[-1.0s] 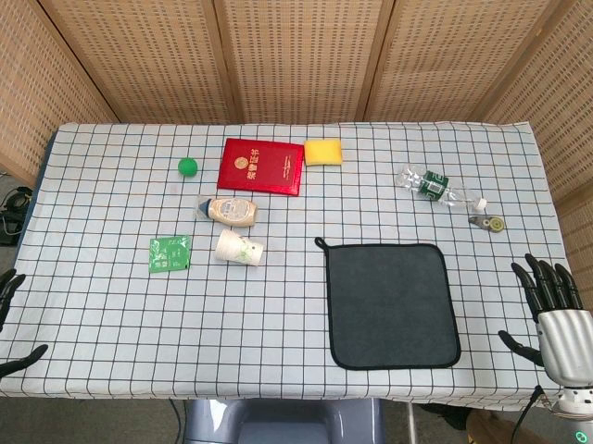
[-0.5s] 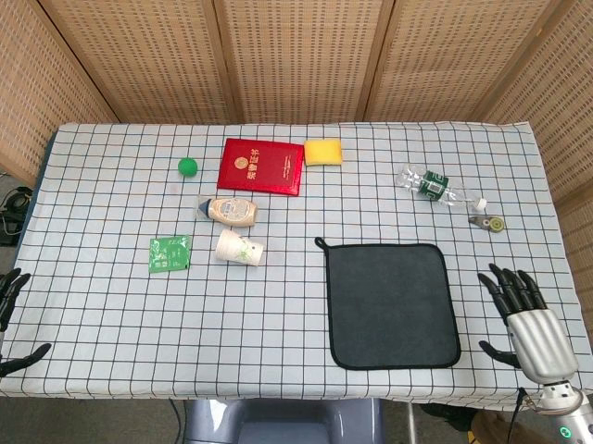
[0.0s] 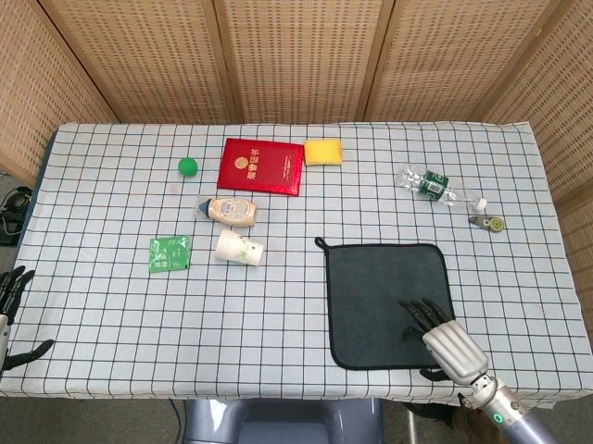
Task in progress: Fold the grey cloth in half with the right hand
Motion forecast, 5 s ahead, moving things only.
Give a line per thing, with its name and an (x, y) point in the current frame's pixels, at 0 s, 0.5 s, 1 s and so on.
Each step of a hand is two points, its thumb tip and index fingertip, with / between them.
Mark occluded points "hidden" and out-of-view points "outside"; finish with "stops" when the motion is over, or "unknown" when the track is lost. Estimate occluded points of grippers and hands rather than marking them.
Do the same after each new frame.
grey and yellow cloth: (391, 306) (391, 306) (391, 306) (391, 306) (390, 304) (388, 295) (388, 286) (387, 279) (387, 274) stops
right robot hand: (421, 372)/(399, 302) (402, 371)/(381, 314) (401, 372)/(378, 317) (402, 366)/(380, 314) (398, 353)/(379, 306) (394, 325)/(380, 277) (385, 292)/(376, 249) (380, 260)/(376, 229) (381, 241)/(381, 216) (383, 232)/(385, 207) (389, 266)/(380, 213)

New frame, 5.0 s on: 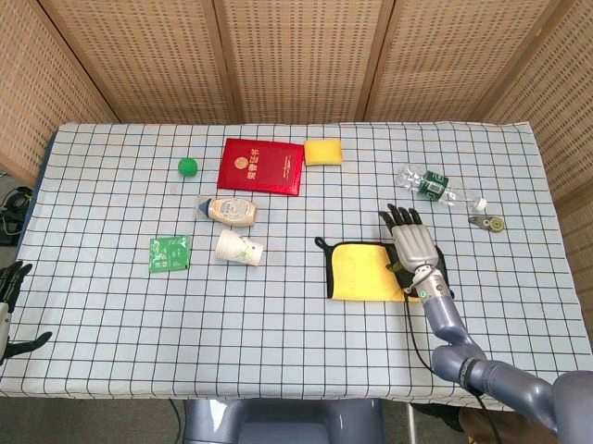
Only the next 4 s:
right robot hand: (389, 266)/(380, 213) (389, 237)/(395, 210) (418, 309)/(406, 248) (422, 292)/(405, 244) (413, 270)/(406, 238) (424, 248)/(424, 219) (441, 244)/(445, 208) (448, 261)/(454, 205) (468, 301)/(475, 236)

